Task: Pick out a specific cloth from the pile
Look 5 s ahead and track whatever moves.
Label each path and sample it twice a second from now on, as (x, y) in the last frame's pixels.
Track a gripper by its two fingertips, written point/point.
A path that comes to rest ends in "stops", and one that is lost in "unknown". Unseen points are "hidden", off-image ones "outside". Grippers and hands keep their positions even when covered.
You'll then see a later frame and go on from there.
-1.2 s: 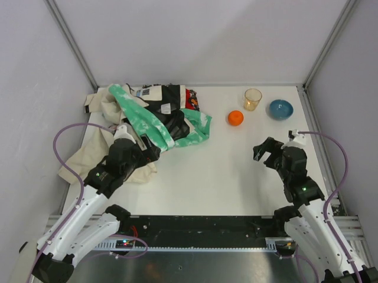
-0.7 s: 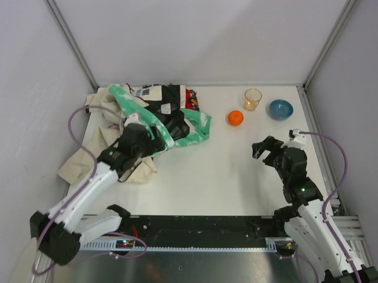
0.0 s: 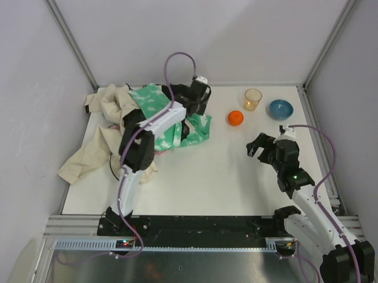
red cloth: hidden (184, 104) (173, 112) (155, 125) (157, 123) (160, 119) (157, 120) (161, 113) (169, 93) (169, 70) (219, 64)
green tie-dye cloth: (170, 119) (169, 119) (162, 120) (151, 124) (142, 131) (133, 132) (130, 132) (128, 132) stops
orange and black patterned cloth: hidden hidden hidden (186, 100) (187, 119) (188, 131) (187, 132) (192, 131) (199, 129) stops
pink patterned cloth: (145, 141) (137, 137) (143, 141) (153, 150) (154, 153) (156, 149) (156, 149) (157, 138) (158, 115) (152, 99) (159, 121)
cream cloth: (106, 138) (106, 138) (103, 140) (99, 145) (102, 147) stops
black cloth: (161, 113) (159, 113) (152, 121) (142, 136) (138, 141) (134, 145) (133, 145) (130, 146) (128, 148) (128, 150) (128, 147)
left gripper: (194, 111)/(203, 114) (192, 120)/(200, 124) (175, 112)/(182, 114) (151, 108)/(157, 105) (140, 119)/(145, 115) (126, 127)/(130, 124) (122, 130)/(125, 127) (118, 132)/(121, 128) (113, 134)/(117, 131) (111, 136)/(115, 133) (116, 136)/(120, 132)
right gripper: (249, 154)/(260, 160) (246, 153)/(257, 158) (231, 143)/(244, 148) (204, 128)/(218, 132) (193, 121)/(206, 125) (180, 116)/(192, 120) (164, 117)/(172, 119) (169, 105)/(173, 107) (176, 77)/(179, 81) (177, 59)/(180, 62) (227, 47)/(230, 51)

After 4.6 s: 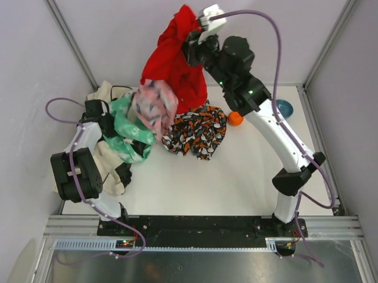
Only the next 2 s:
red cloth: (176, 64) (233, 64) (265, 109) (266, 162) (263, 178)
green tie-dye cloth: (127, 130) (126, 131) (133, 135) (138, 135) (137, 133)
pink patterned cloth: (155, 107) (161, 126) (171, 141) (177, 146) (177, 146)
cream cloth: (104, 147) (103, 147) (98, 149) (94, 148) (94, 146)
black cloth: (128, 150) (129, 146) (132, 144) stops
left gripper: (112, 136)/(116, 133) (118, 135)/(122, 132) (129, 108)/(138, 119) (152, 98)/(162, 121) (166, 108)/(174, 134)
right gripper: (184, 50)/(187, 54) (242, 46)/(245, 51) (270, 90)/(273, 94) (265, 147)/(270, 152) (258, 162)/(270, 172)

